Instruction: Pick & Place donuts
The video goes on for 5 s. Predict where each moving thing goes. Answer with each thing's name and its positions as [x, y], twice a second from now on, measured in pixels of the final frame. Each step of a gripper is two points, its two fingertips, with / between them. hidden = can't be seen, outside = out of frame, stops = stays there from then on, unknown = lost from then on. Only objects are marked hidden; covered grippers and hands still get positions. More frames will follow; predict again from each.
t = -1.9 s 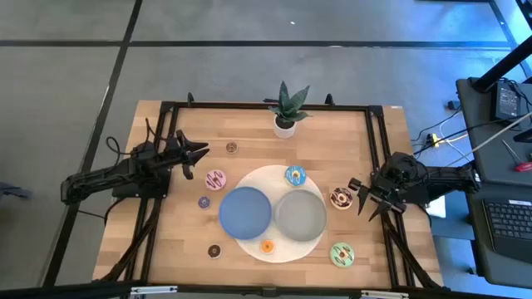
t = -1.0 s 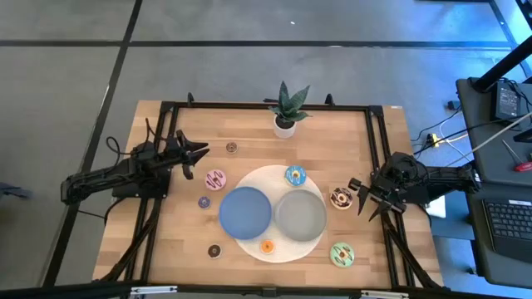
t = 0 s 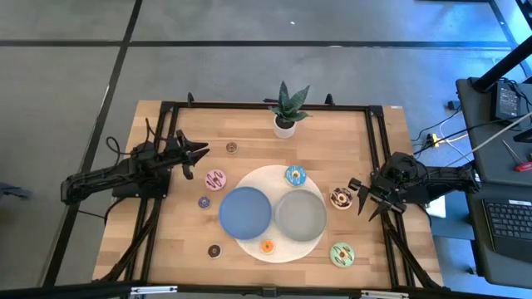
chocolate striped donut: [341, 199] [341, 199] [341, 199] [341, 199] [341, 199] [341, 199] [341, 199] [341, 198] [336, 196] [322, 193] [307, 190]
robot's right gripper: [369, 220]/[360, 215] [355, 210]/[348, 203] [343, 184]/[340, 176] [351, 132]/[353, 125] [327, 136]/[333, 132] [331, 164]/[341, 158] [338, 186]/[352, 178] [341, 198]/[356, 192] [345, 197]/[353, 194] [333, 193]/[336, 190] [302, 189]/[305, 186]

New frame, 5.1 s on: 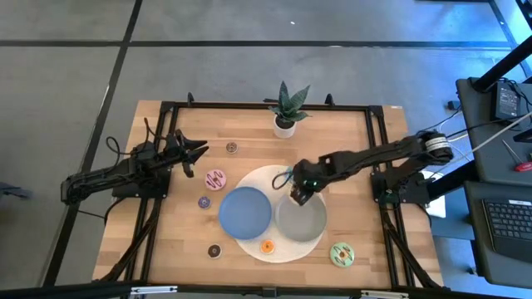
chocolate striped donut: [304, 189] [301, 203] [300, 206] [299, 204] stops
blue donut: [295, 175] [295, 175] [295, 175] [295, 175] hidden hidden hidden [295, 175] [293, 175] [290, 198] [300, 224]
robot's right gripper: [301, 193]/[304, 191] [303, 205]/[306, 203] [301, 207]/[307, 203] [300, 203]/[307, 199] [296, 198]/[303, 194] [295, 174]/[303, 169] [298, 173]/[305, 170] [298, 174]/[306, 171] [298, 173]/[300, 172] [292, 189]/[294, 188] [305, 223]/[306, 222]

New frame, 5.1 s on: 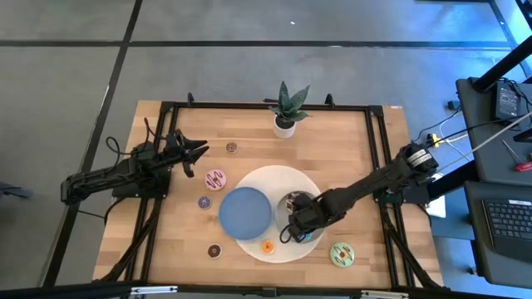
green donut: [342, 254] [342, 254] [342, 254] [342, 254] hidden hidden hidden hidden hidden hidden [314, 216]
robot's right gripper: [304, 225]/[305, 224] [307, 226]/[308, 225] [305, 228]/[310, 224] [321, 236]/[328, 231] [344, 256]/[352, 254] [346, 256]/[354, 253] [349, 256]/[353, 255] [344, 229]/[345, 229] [321, 203]/[322, 203] [319, 213]/[320, 213] [318, 216]/[320, 215]

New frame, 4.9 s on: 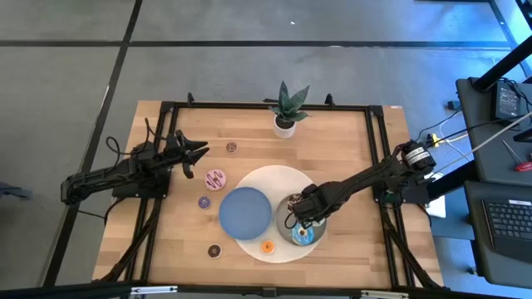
small purple donut: [204, 202] [204, 202] [204, 202] [204, 202] hidden hidden hidden hidden hidden [243, 198] [247, 199]
robot's left gripper: [208, 144]/[209, 148] [206, 139]/[207, 143] [205, 159]/[205, 164] [202, 183]/[204, 187] [199, 195]/[202, 198] [201, 199]/[205, 203] [203, 203]/[207, 206] [205, 204]/[206, 205] [223, 198]/[223, 199] [239, 196]/[240, 196] [247, 199]/[247, 200]
robot's right gripper: [319, 215]/[320, 214] [317, 220]/[324, 215] [314, 207]/[322, 202] [313, 188]/[321, 183] [312, 177]/[319, 170] [311, 174]/[317, 166] [311, 173]/[317, 165] [311, 171]/[316, 163] stops

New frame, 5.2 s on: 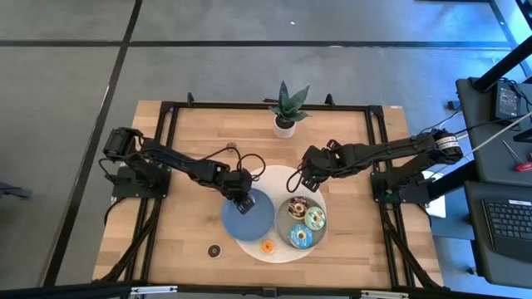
pink donut: hidden hidden hidden [215, 179] [216, 179] [217, 180] [217, 180] [218, 180] [221, 177] [257, 147] [262, 138]
robot's left gripper: [246, 199]/[247, 200] [246, 197]/[248, 199] [238, 188]/[241, 191] [201, 173]/[209, 178] [199, 171]/[209, 176] [211, 172]/[221, 177] [207, 176]/[217, 180] [212, 175]/[220, 179] [219, 174]/[222, 175] [254, 141]/[255, 141] [257, 136]/[258, 136]
robot's right gripper: [309, 169]/[315, 161] [309, 169]/[315, 161] [309, 169]/[315, 161] [306, 169]/[312, 161] [304, 168]/[310, 161] [304, 168]/[310, 161] [304, 168]/[310, 161] [296, 168]/[302, 160] [290, 167]/[296, 159] [274, 158]/[280, 150] [264, 151]/[271, 143]

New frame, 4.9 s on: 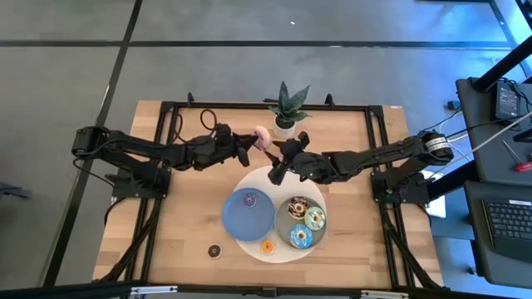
pink donut: [262, 138] [263, 140] [266, 153] [284, 196] [287, 210] [286, 223] [286, 219] stops
robot's left gripper: [257, 135]/[258, 136] [258, 137]/[259, 138] [252, 144]/[256, 148] [238, 151]/[241, 158] [240, 153]/[243, 160] [239, 156]/[242, 163] stops
robot's right gripper: [266, 151]/[273, 143] [264, 146]/[268, 142] [269, 148]/[269, 147] [291, 201]/[292, 201] [291, 209]/[291, 209] [289, 225]/[289, 224] [288, 221]/[288, 220] [290, 222]/[294, 218] [293, 223]/[297, 217] [295, 220]/[300, 215] [293, 216]/[298, 211]

